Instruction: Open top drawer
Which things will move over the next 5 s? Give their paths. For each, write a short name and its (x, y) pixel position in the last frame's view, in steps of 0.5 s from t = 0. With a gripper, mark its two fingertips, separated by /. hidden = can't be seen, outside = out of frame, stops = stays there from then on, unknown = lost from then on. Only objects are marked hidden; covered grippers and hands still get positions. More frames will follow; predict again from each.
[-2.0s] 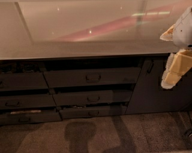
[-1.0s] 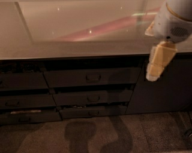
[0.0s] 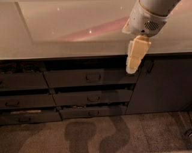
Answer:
robot gripper: (123, 31)/(130, 72) (118, 32)/(126, 73) (119, 31)/(127, 73) (113, 40)/(124, 80) (111, 46)/(123, 84) (111, 51)/(123, 86) (112, 57)/(124, 88) (112, 57)/(122, 89) (110, 57)/(119, 91) (112, 58)/(120, 91) (114, 61)/(123, 91)

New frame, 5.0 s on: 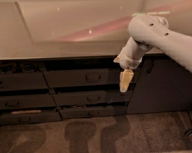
robot gripper: (114, 61)/(123, 91) (114, 61)/(123, 91) (113, 62)/(123, 91) (111, 62)/(123, 91) (111, 62)/(122, 93) (110, 63)/(122, 94) (110, 63)/(123, 93) (114, 63)/(126, 90) (114, 66)/(126, 92) (115, 69)/(127, 93) (114, 71)/(126, 96)

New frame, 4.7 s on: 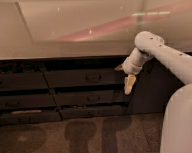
robot gripper: (115, 69)/(127, 94) (113, 72)/(126, 98) (112, 73)/(126, 99) (112, 71)/(126, 98) (112, 70)/(126, 97) (113, 69)/(127, 96) (116, 65)/(130, 93) (117, 66)/(130, 93) stops

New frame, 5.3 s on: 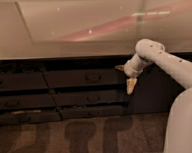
dark gray drawer with metal handle: (92, 76) (92, 76) (92, 76) (92, 76) (92, 76) (92, 76) (92, 77) (92, 78) (93, 79) stops
robot gripper: (116, 67)/(129, 93) (115, 67)/(125, 89) (115, 67)/(120, 82) (115, 67)/(119, 80) (115, 67)/(119, 80) (115, 68)/(119, 81) (116, 69)/(119, 82) (116, 71)/(119, 81) (116, 73)/(119, 81) (116, 74)/(120, 82) (116, 75)/(120, 83)

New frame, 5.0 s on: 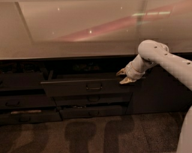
dark gray drawer with metal handle: (93, 80) (93, 81) (93, 82) (93, 83) (93, 83) (93, 84) (93, 84) (93, 85) stops
robot gripper: (116, 75)/(120, 83) (116, 77)/(120, 85) (117, 78)/(120, 87) (117, 80)/(121, 88) (116, 80)/(120, 89) (116, 81)/(120, 89) (116, 82)/(121, 90) (116, 84)/(120, 91) (116, 85)/(120, 92) (116, 85)/(120, 93) (118, 85)/(120, 90)

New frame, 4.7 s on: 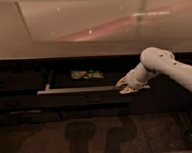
robot gripper: (116, 85)/(120, 93) (118, 85)/(121, 89) (118, 84)/(120, 87) (118, 83)/(120, 85) (118, 82)/(120, 84) (119, 80)/(121, 83) (121, 77)/(123, 79) (122, 80)/(125, 82) (124, 84)/(125, 86) (122, 85)/(124, 87) (120, 85)/(122, 87)

